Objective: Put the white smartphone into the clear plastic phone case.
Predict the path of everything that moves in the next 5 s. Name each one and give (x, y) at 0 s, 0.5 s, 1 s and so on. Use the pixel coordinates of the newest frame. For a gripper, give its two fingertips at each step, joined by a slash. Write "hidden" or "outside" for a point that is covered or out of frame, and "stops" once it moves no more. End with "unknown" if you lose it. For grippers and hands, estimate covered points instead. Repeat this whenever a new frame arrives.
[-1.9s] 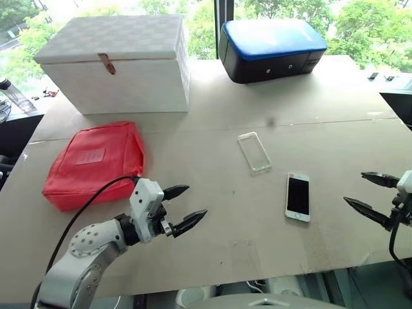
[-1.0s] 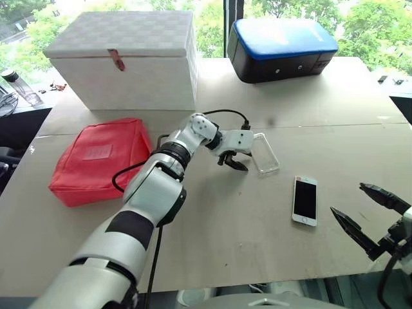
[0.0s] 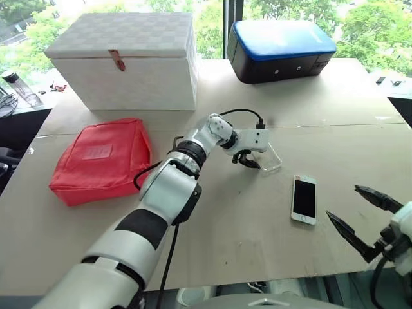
clear plastic phone case: (263, 154) (263, 154) (252, 153) (240, 159) (240, 159) (239, 165) (240, 184) (250, 182) (249, 182) (243, 182) (239, 183)
left gripper: (263, 153)/(261, 168) (262, 153)/(259, 168) (254, 160)/(254, 164) (237, 160)/(238, 164) (245, 157)/(251, 178) (246, 170)/(247, 174) (246, 187)/(249, 194) (245, 171)/(252, 197) (238, 165)/(247, 195) (237, 168)/(245, 199) (234, 168)/(242, 199)
right gripper: (355, 187)/(326, 211) (362, 129)/(345, 156) (351, 127)/(343, 158) (334, 135)/(331, 170) (332, 143)/(330, 178) (339, 143)/(336, 178) (338, 149)/(331, 182) (332, 162)/(308, 182) (323, 178)/(298, 190) (311, 185)/(290, 191) (305, 189)/(287, 194)

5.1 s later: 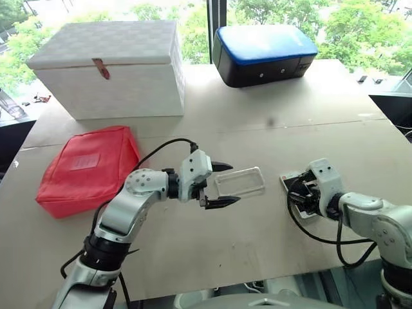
white smartphone: (299, 196) (268, 158) (268, 171) (261, 174) (259, 175) (259, 175) (258, 176) (258, 176) (258, 175) (256, 176) (253, 177)
left gripper: (233, 167)/(241, 198) (206, 164)/(219, 192) (190, 176)/(205, 206) (182, 175)/(199, 205) (183, 176)/(200, 207) (186, 176)/(203, 205) (188, 178)/(203, 208) (191, 179)/(205, 209) (207, 189)/(210, 198) (220, 188)/(221, 192) (216, 189)/(218, 192)
right gripper: (305, 189)/(288, 195) (265, 145)/(261, 167) (259, 160)/(264, 182) (252, 163)/(261, 185) (247, 154)/(257, 183) (240, 171)/(243, 180) (240, 176)/(242, 182) (245, 175)/(245, 178) (290, 154)/(290, 158) (279, 169)/(279, 172) (259, 170)/(259, 172)

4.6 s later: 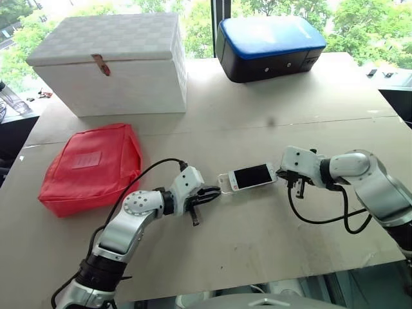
left gripper: (220, 188)/(221, 192) (215, 189)/(217, 192) (211, 189)/(213, 192) (210, 189)/(212, 192) (210, 188)/(212, 191) (209, 188)/(211, 191) (205, 187)/(208, 192) (199, 177)/(207, 191) (191, 176)/(203, 200) (189, 178)/(202, 203) (189, 183)/(202, 207)
right gripper: (276, 171)/(277, 174) (254, 169)/(255, 172) (237, 169)/(237, 172) (235, 179)/(235, 182) (241, 169)/(241, 172) (251, 156)/(251, 159) (248, 162)/(248, 165) (234, 171)/(235, 173) (229, 180)/(230, 183) (228, 186)/(228, 189) (228, 182)/(229, 185)

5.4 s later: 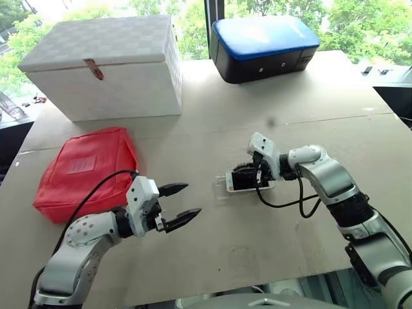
right gripper: (233, 171)/(234, 174) (241, 167)/(241, 169) (240, 170)/(240, 172) (232, 170)/(233, 172) (230, 168)/(232, 170) (235, 179)/(236, 182) (242, 191)/(243, 195) (241, 197)/(243, 200) (236, 201)/(238, 204) (230, 187)/(232, 190) (228, 173)/(229, 175)

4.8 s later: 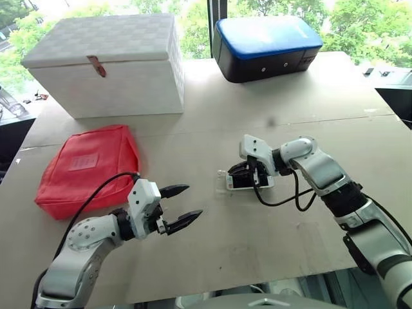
white smartphone: (250, 178) (248, 180) (248, 180) (252, 180) (253, 178) (253, 177) (256, 183) (258, 181) (257, 177) (253, 180) (252, 181)
left gripper: (190, 186)/(203, 210) (191, 185)/(204, 209) (192, 183)/(206, 207) (195, 180)/(209, 203) (196, 178)/(209, 201) (195, 180)/(209, 203) (196, 182)/(209, 205) (197, 182)/(210, 205) (198, 182)/(211, 205) stops
right gripper: (228, 171)/(229, 174) (227, 174)/(229, 177) (227, 176)/(229, 178) (250, 157)/(248, 168) (261, 163)/(263, 188) (263, 164)/(265, 188) (267, 169)/(270, 193) (270, 169)/(270, 193) (270, 167)/(268, 189) (266, 170)/(264, 192) (264, 167)/(263, 198)

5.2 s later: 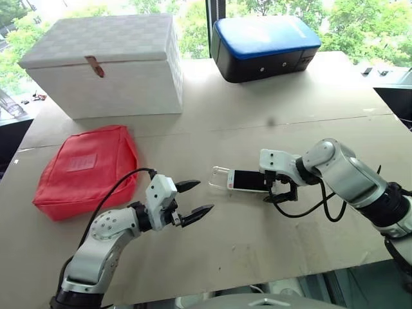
clear plastic phone case: (234, 180) (234, 180) (234, 180) (235, 181) (238, 180) (241, 183) (244, 185) stops
white smartphone: (252, 181) (252, 181) (252, 181) (252, 182) (254, 182) (250, 183) (247, 185) stops
left gripper: (201, 182)/(214, 205) (200, 182)/(213, 205) (200, 178)/(212, 200) (203, 178)/(208, 188) (206, 175)/(207, 178) (215, 180)/(216, 182) (216, 183)/(217, 186) (212, 182)/(213, 185) (208, 181)/(208, 183) (208, 182)/(209, 185) (213, 186)/(215, 189)
right gripper: (264, 165)/(263, 200) (267, 165)/(265, 182) (233, 173)/(234, 176) (242, 161)/(242, 164) (278, 165)/(278, 168) (274, 181)/(274, 184) (267, 181)/(267, 184) (241, 171)/(241, 174) (224, 176)/(224, 179) (230, 179)/(231, 182) (267, 188)/(268, 190)

